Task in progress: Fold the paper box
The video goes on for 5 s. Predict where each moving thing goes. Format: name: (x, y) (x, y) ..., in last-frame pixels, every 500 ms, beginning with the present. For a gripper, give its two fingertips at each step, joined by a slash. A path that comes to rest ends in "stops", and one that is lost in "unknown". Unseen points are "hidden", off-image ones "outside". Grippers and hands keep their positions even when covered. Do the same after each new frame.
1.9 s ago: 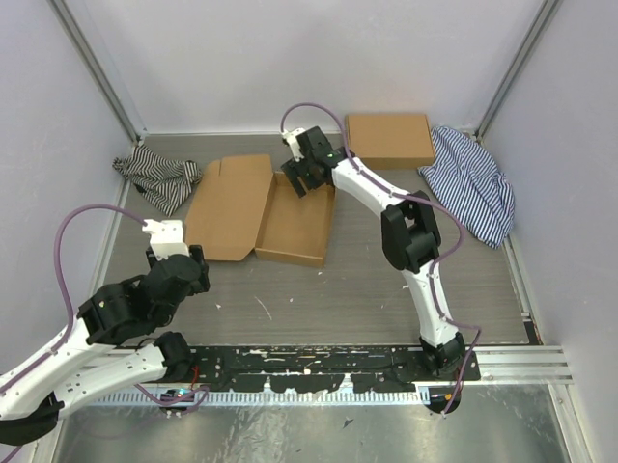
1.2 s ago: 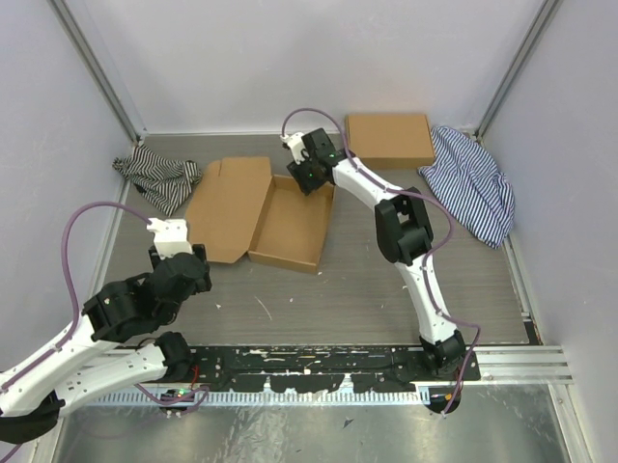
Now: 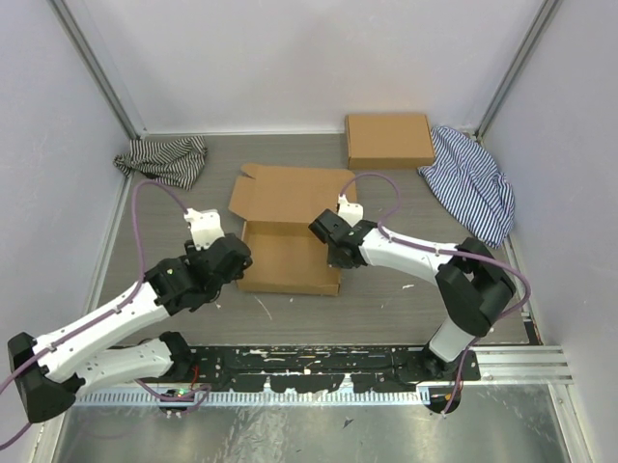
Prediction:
brown paper box with hinged lid: (291, 228) (291, 231) (291, 232) (290, 232) (290, 232) (290, 232) (290, 232) (291, 235) (294, 240) (293, 244) (293, 248)
robot's left gripper: (213, 263)/(235, 259) (215, 250)/(235, 245) (225, 250)/(241, 247) (230, 255)/(239, 253) (206, 230)/(224, 222) (215, 213)/(229, 205) (218, 212)/(230, 204) (227, 208)/(237, 201) (236, 203)/(239, 200) (244, 201)/(247, 200) (245, 203)/(247, 202)
robot's right gripper: (340, 262)/(341, 262) (329, 260)/(361, 261) (339, 255)/(351, 256) (339, 258)/(341, 258) (327, 230)/(361, 229) (350, 185)/(376, 192) (340, 197)/(355, 200) (342, 198)/(343, 198) (338, 198)/(338, 198) (334, 197)/(335, 197) (333, 204)/(333, 204)

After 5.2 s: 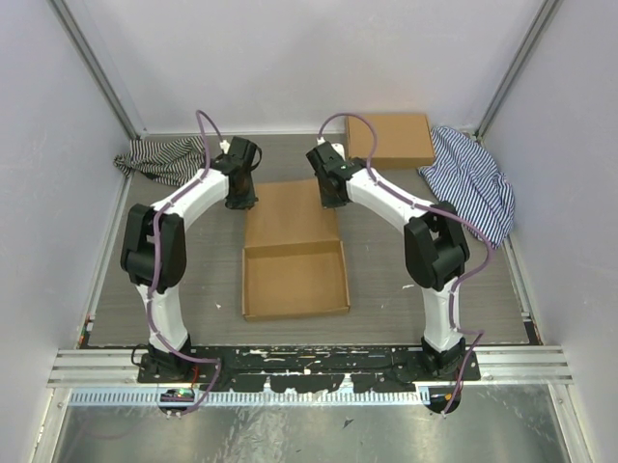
brown paper box with hinged lid: (294, 250) (291, 257) (291, 260) (292, 259) (290, 247) (293, 242) (295, 239) (295, 239) (288, 235) (277, 224) (279, 230)
robot's left gripper: (246, 207)/(249, 207) (247, 210)/(250, 210) (248, 214)/(250, 214) (240, 210)/(240, 210) (233, 215)/(233, 215) (239, 202)/(239, 202) (239, 202)/(239, 202) (240, 202)/(240, 202) (236, 204)/(239, 204) (213, 187)/(232, 189) (202, 178)/(230, 185)
robot's right gripper: (333, 206)/(333, 206) (330, 213)/(330, 213) (329, 216)/(330, 216) (315, 213)/(339, 211) (352, 170)/(380, 174) (337, 178)/(359, 177) (346, 169)/(369, 165) (340, 176)/(356, 172) (344, 178)/(345, 177) (334, 175)/(335, 174) (331, 196)/(332, 195)

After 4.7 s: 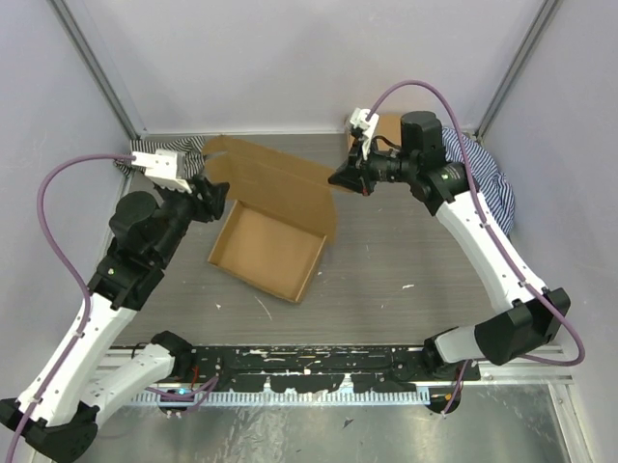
brown paper box with hinged lid: (273, 218) (285, 241) (284, 248) (284, 251) (288, 250) (297, 242) (303, 237) (297, 242) (295, 238) (294, 232) (294, 225)
robot's left gripper: (207, 179)/(228, 183) (209, 176)/(238, 186) (236, 191)/(259, 210) (252, 191)/(272, 212) (268, 196)/(276, 208) (268, 206)/(268, 206) (273, 192)/(273, 192) (277, 200)/(277, 200) (270, 186)/(277, 193) (213, 180)/(235, 186) (209, 212)/(235, 215)
robot's right gripper: (330, 178)/(330, 177) (332, 208)/(332, 207) (333, 216)/(333, 215) (333, 219)/(332, 219) (333, 221)/(333, 219) (331, 212)/(332, 196) (341, 203)/(350, 189) (345, 193)/(350, 189) (346, 196)/(347, 195) stops

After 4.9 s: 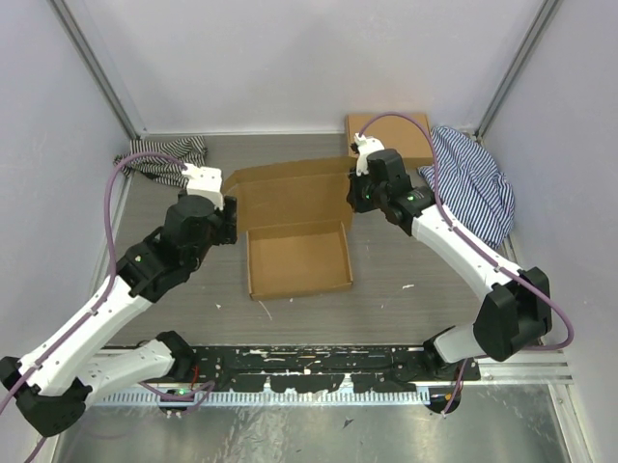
brown paper box with hinged lid: (295, 226) (290, 217) (288, 210) (294, 199) (282, 217) (276, 231) (276, 232) (275, 233) (273, 232) (275, 222) (282, 216)
robot's left gripper: (209, 212)/(234, 215) (205, 206)/(232, 208) (212, 190)/(238, 192) (202, 191)/(229, 194) (202, 199)/(229, 203) (203, 200)/(231, 206) (190, 176)/(216, 170) (221, 170)/(239, 171) (232, 166)/(242, 169) (227, 163)/(227, 163) (240, 170)/(240, 170)
robot's right gripper: (349, 198)/(349, 198) (349, 201)/(350, 201) (346, 199)/(347, 199) (356, 197)/(356, 197) (339, 217)/(339, 216) (337, 224)/(337, 223) (336, 221)/(336, 221) (336, 222)/(336, 221) (335, 223)/(335, 222) (337, 202)/(337, 202) (340, 190)/(341, 190)

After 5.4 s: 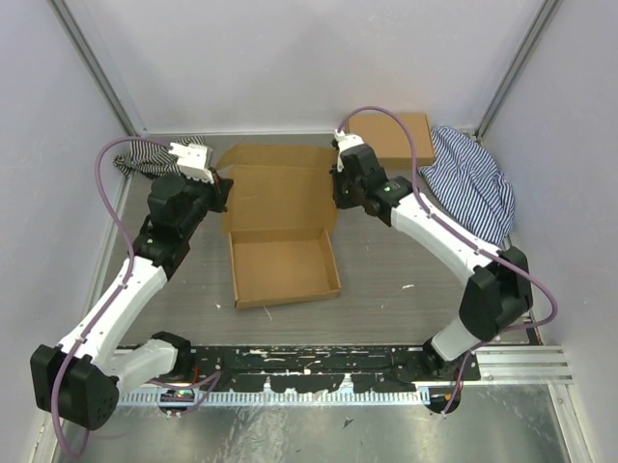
brown paper box with hinged lid: (282, 225) (291, 232) (296, 247) (306, 252) (297, 242) (299, 256) (296, 263) (293, 264) (288, 250) (283, 235) (279, 244)
robot's left gripper: (233, 180)/(233, 180) (235, 201)/(235, 201) (240, 219)/(240, 219) (247, 224)/(247, 224) (246, 203)/(246, 203) (241, 225)/(241, 225) (242, 231)/(243, 230) (239, 230)/(240, 230) (234, 213)/(237, 212) (230, 198)/(231, 197) (225, 214)/(229, 213)
robot's right gripper: (334, 197)/(335, 196) (343, 206)/(344, 205) (346, 220)/(347, 220) (356, 226)/(357, 226) (354, 224)/(355, 224) (350, 231)/(351, 231) (349, 241)/(350, 241) (349, 244)/(351, 244) (341, 221)/(343, 221) (335, 208)/(336, 208) (328, 221)/(333, 222)

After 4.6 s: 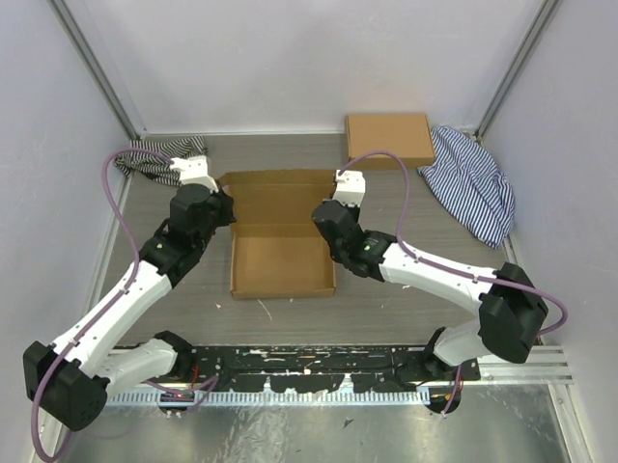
brown paper box with hinged lid: (282, 232) (279, 244) (280, 244) (280, 244) (280, 250) (282, 263) (282, 267) (282, 268) (283, 269) (287, 261) (295, 243)
robot's left gripper: (229, 198)/(231, 198) (223, 218)/(229, 217) (204, 247)/(211, 246) (184, 195)/(192, 194) (248, 166)/(250, 166) (241, 253)/(241, 253) (246, 276)/(246, 276) (231, 269)/(237, 268) (211, 272)/(237, 266) (226, 268)/(244, 264) (246, 241)/(263, 237)
robot's right gripper: (335, 209)/(336, 209) (326, 229)/(334, 229) (324, 258)/(345, 257) (331, 213)/(338, 211) (306, 165)/(311, 164) (319, 264)/(323, 263) (319, 272)/(322, 271) (326, 265)/(329, 265) (326, 246)/(360, 246) (319, 253)/(347, 252) (317, 231)/(344, 232)

